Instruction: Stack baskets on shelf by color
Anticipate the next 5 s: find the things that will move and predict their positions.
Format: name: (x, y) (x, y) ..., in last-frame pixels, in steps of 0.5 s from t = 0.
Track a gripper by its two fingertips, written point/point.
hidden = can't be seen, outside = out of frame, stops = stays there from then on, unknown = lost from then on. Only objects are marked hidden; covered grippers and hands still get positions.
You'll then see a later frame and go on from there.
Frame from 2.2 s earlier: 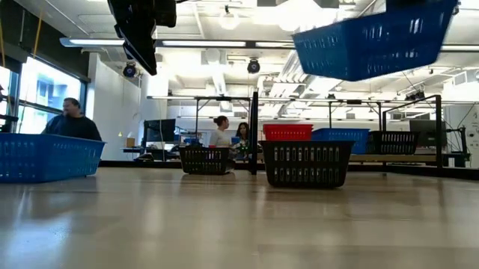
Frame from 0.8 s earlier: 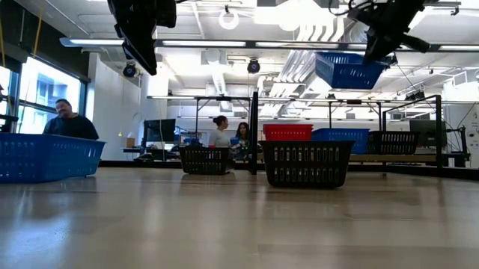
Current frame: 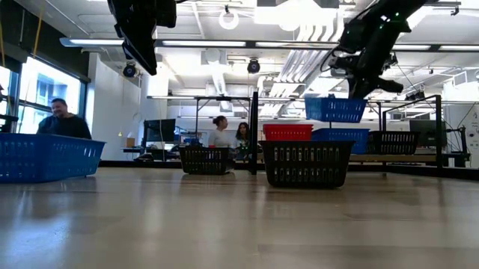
blue plastic basket: (336, 109) (335, 123) (337, 130) (339, 135) stops
black plastic basket: (204, 161) (204, 161) (204, 161) (204, 161) (204, 161) (204, 161) (204, 161) (204, 161) (206, 159) (202, 161) (201, 118)
robot's left gripper: (155, 74)/(155, 69) (155, 74)/(155, 69) (155, 74)/(155, 69) (154, 74)/(156, 69) (154, 74)/(154, 68) (138, 84)/(139, 78) (181, 95)/(187, 91) (185, 133)/(192, 131) (182, 155)/(190, 154) (185, 156)/(185, 156) (186, 117)/(186, 117)
robot's right gripper: (347, 114)/(347, 114) (346, 128)/(346, 128) (346, 129)/(346, 130) (340, 120)/(347, 123) (331, 102)/(337, 105) (321, 93)/(329, 97) (302, 76)/(309, 83) (302, 76)/(308, 82) (297, 73)/(303, 80) (294, 70)/(300, 77) (274, 40)/(278, 50)

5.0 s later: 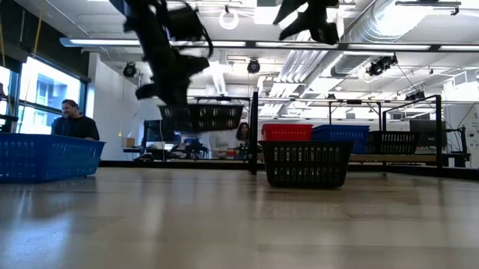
black plastic basket: (201, 118) (188, 87) (182, 67) (187, 66) (200, 78) (210, 84) (222, 66) (224, 73) (227, 78) (230, 83) (243, 89)
robot's left gripper: (186, 117)/(186, 117) (164, 81)/(164, 81) (164, 77)/(164, 77) (169, 74)/(169, 74) (177, 84)/(177, 84) (189, 94)/(189, 94) (198, 74)/(198, 74) (200, 74)/(200, 74) (206, 72)/(206, 72) (201, 75)/(210, 70) (201, 79)/(210, 73)
robot's right gripper: (274, 40)/(278, 50) (272, 18)/(276, 31) (268, 11)/(269, 23) (261, 3)/(259, 11) (258, 1)/(252, 10) (238, 19)/(232, 26) (229, 49)/(226, 54) (228, 82)/(228, 84) (230, 86)/(230, 86) (231, 85)/(231, 85) (239, 86)/(239, 86)

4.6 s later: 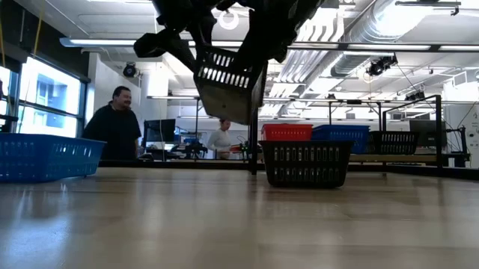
black plastic basket: (231, 84) (246, 90) (280, 77) (307, 74) (334, 71) (354, 77) (370, 89) (376, 104) (379, 118) stops
robot's left gripper: (201, 75)/(211, 69) (201, 80)/(209, 75) (199, 70)/(205, 64) (198, 71)/(204, 66) (198, 71)/(204, 66) (198, 71)/(204, 66) (207, 66)/(213, 61) stops
robot's right gripper: (232, 85)/(232, 85) (243, 87)/(243, 87) (274, 75)/(274, 75) (310, 54)/(310, 54) (336, 56)/(336, 56) (362, 80)/(362, 80) (378, 96)/(378, 96) (391, 107)/(391, 107) (393, 121)/(393, 121) stops

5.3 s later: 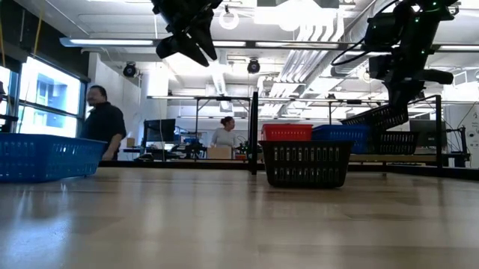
black plastic basket: (376, 120) (383, 129) (389, 137) (392, 140) stops
robot's left gripper: (208, 65)/(214, 60) (208, 65)/(214, 60) (208, 65)/(215, 59) (209, 63)/(215, 58) (212, 57)/(216, 51) (214, 49)/(217, 42) (214, 45)/(216, 37) (214, 43)/(216, 34) stops
robot's right gripper: (390, 123)/(390, 123) (393, 123)/(390, 122) (394, 123)/(389, 121) (404, 103)/(401, 104) (432, 84)/(436, 90) outside outside outside outside outside outside

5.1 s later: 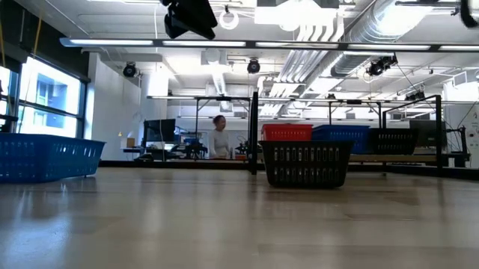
red plastic basket: hidden (457, 98) (353, 69) (307, 73) (302, 77) (294, 79) (294, 84) (290, 98) (287, 113) (286, 122) (285, 129)
robot's left gripper: (213, 38)/(215, 29) outside outside outside outside (225, 14)/(225, 9) (226, 26)/(227, 23) (223, 36)/(224, 34) (220, 39)/(222, 37) (220, 39)/(221, 38) (215, 42)/(216, 41)
robot's right gripper: outside outside (367, 77)/(367, 77) (324, 83)/(324, 83) (320, 78)/(320, 78) (306, 80)/(306, 80) (307, 88)/(307, 88) (300, 103)/(300, 103) (299, 118)/(299, 118) (295, 123)/(298, 124) (294, 111)/(300, 114)

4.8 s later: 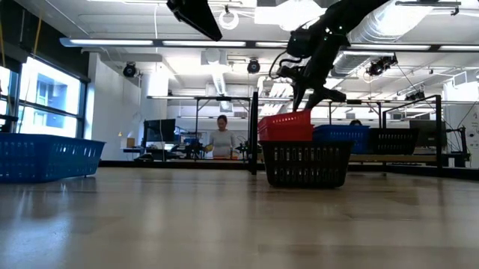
blue plastic basket: (42, 158) (42, 158) (42, 158) (42, 158) (42, 158) (42, 158) (44, 158) (46, 158) (48, 158) (75, 144) (102, 131)
robot's left gripper: (219, 40)/(220, 39) (191, 48)/(193, 46) (130, 68)/(134, 67) (74, 97)/(81, 97) (33, 122)/(42, 125) (28, 130)/(37, 134) (17, 139)/(25, 147) (21, 152)/(30, 159) (30, 156)/(34, 159) (50, 149)/(50, 149) (94, 130)/(94, 130)
robot's right gripper: (292, 120)/(299, 123) (295, 93)/(301, 96) (290, 78)/(294, 82) (286, 75)/(291, 79) (285, 74)/(290, 79) (285, 74)/(290, 79) (285, 74)/(290, 79) (285, 74)/(290, 79) (284, 72)/(288, 77) (278, 57)/(281, 64) (274, 20)/(275, 31)

